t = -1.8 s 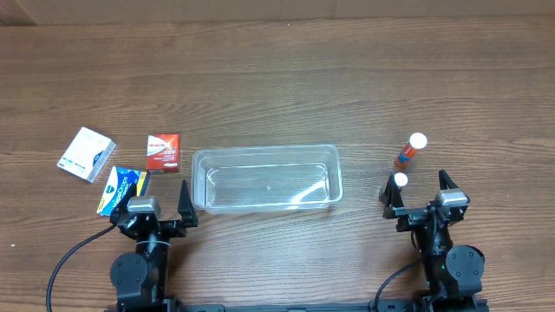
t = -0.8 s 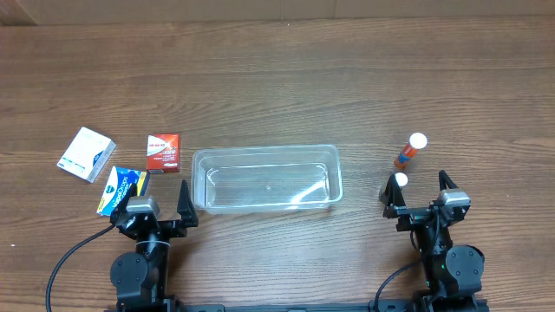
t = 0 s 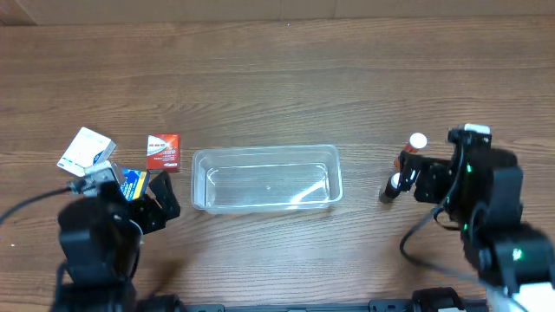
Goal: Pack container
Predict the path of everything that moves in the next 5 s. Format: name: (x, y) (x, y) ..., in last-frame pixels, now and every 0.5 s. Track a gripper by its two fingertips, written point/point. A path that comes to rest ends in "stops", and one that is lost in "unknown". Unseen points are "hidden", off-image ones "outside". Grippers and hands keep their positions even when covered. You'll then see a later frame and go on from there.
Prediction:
dark bottle with white cap: (393, 188) (393, 188) (393, 188) (393, 188) (389, 168) (387, 156) hidden (322, 167) (328, 169) (333, 166) (333, 166)
robot's left gripper: (116, 195)/(162, 178) (127, 213)/(173, 191) stops
robot's right gripper: (403, 156)/(452, 163) (388, 181)/(434, 192) (383, 173)/(417, 185) (388, 180)/(408, 187) (393, 182)/(404, 186) (361, 143)/(373, 143) (322, 156)/(332, 155) (317, 159)/(327, 158) (316, 161)/(337, 160) (316, 132)/(359, 132) (412, 106)/(460, 125)

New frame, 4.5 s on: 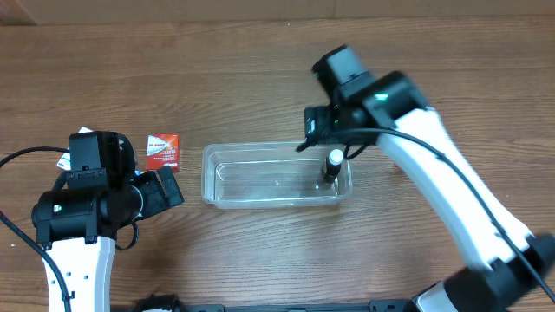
orange tube with white cap: hidden (410, 151) (410, 151) (410, 151) (411, 153) (409, 156) (390, 165) (351, 180) (342, 184) stops
robot's right gripper: (316, 132)/(359, 132) (412, 106)/(460, 125) (402, 135)/(446, 149) (404, 142)/(431, 150) (412, 144)/(424, 148) (415, 149)/(428, 152) (388, 165)/(403, 166) (352, 175)/(365, 174) (345, 183)/(357, 182) (340, 183)/(365, 180) (364, 131)/(409, 136)

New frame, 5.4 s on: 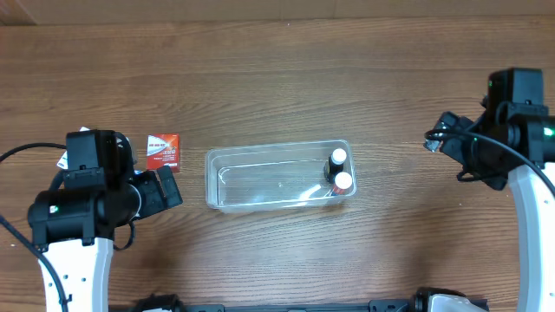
blue and yellow VapoDrops box: (123, 194) (123, 194) (123, 194) (123, 194) (123, 194) (123, 194) (123, 194) (124, 194) (126, 195) (149, 191) (185, 184)
robot's left gripper: (127, 208)/(173, 189) (105, 183)/(156, 166) (91, 192)/(141, 174) (68, 205)/(117, 180) (82, 161)/(129, 154) (104, 184)/(146, 181) (104, 189)/(146, 186) (106, 191)/(147, 189) (116, 192)/(146, 190) (95, 168)/(130, 162) (175, 156)/(210, 148)
robot's right gripper: (432, 143)/(477, 169) (425, 163)/(467, 189) stops

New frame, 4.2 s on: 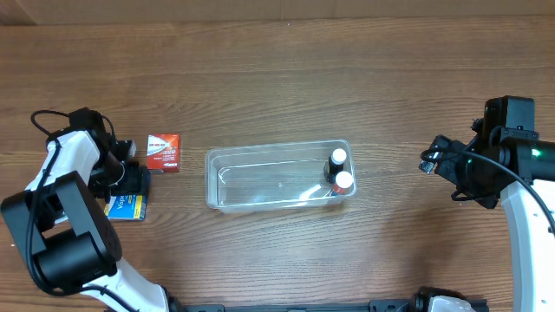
blue and yellow VapoDrops box: (127, 195) (163, 188) (200, 181) (230, 176) (233, 178) (237, 181) stops
robot's left gripper: (116, 193)/(146, 190) (112, 157)/(149, 149) (204, 159)/(238, 151) (215, 170)/(246, 164) (212, 173)/(248, 166) (211, 173)/(247, 166) (121, 133)/(175, 117) (49, 140)/(101, 133) (59, 135)/(105, 137) (50, 148)/(94, 146) (62, 146)/(103, 149)

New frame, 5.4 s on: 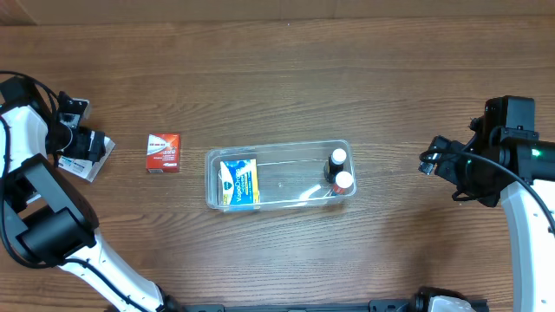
white box: (87, 154) (91, 155) (85, 147) (145, 119) (219, 143) (277, 175) (280, 180) stops
robot's left gripper: (64, 146)/(104, 150) (79, 152)/(113, 155) (78, 153)/(109, 152) (101, 109)/(140, 107) (233, 148)/(268, 143) (264, 173)/(295, 170) (261, 175)/(300, 169) (256, 174)/(297, 168) (270, 165)/(289, 167) (265, 183)/(284, 186) (264, 180)/(278, 183)

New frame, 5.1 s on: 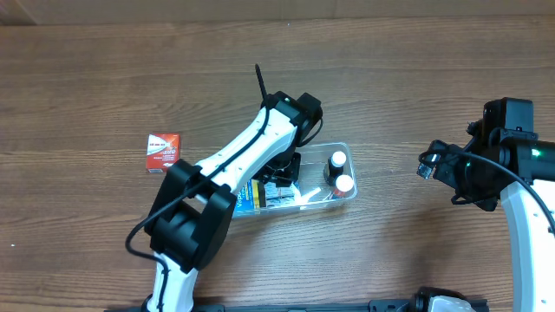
small red box: (163, 153) (163, 153) (163, 153) (163, 153) (163, 155) (162, 160) (220, 138) (310, 167) (310, 175) (310, 184) (310, 185)
robot's left gripper: (261, 176)/(277, 179) (143, 139)/(192, 124) (112, 150)/(155, 138) (140, 142)/(180, 141) (151, 154)/(180, 153) (152, 160)/(175, 157) (208, 136)/(236, 135) (294, 161)/(321, 161) (298, 167)/(327, 163) (290, 169)/(336, 162) (257, 159)/(304, 155)

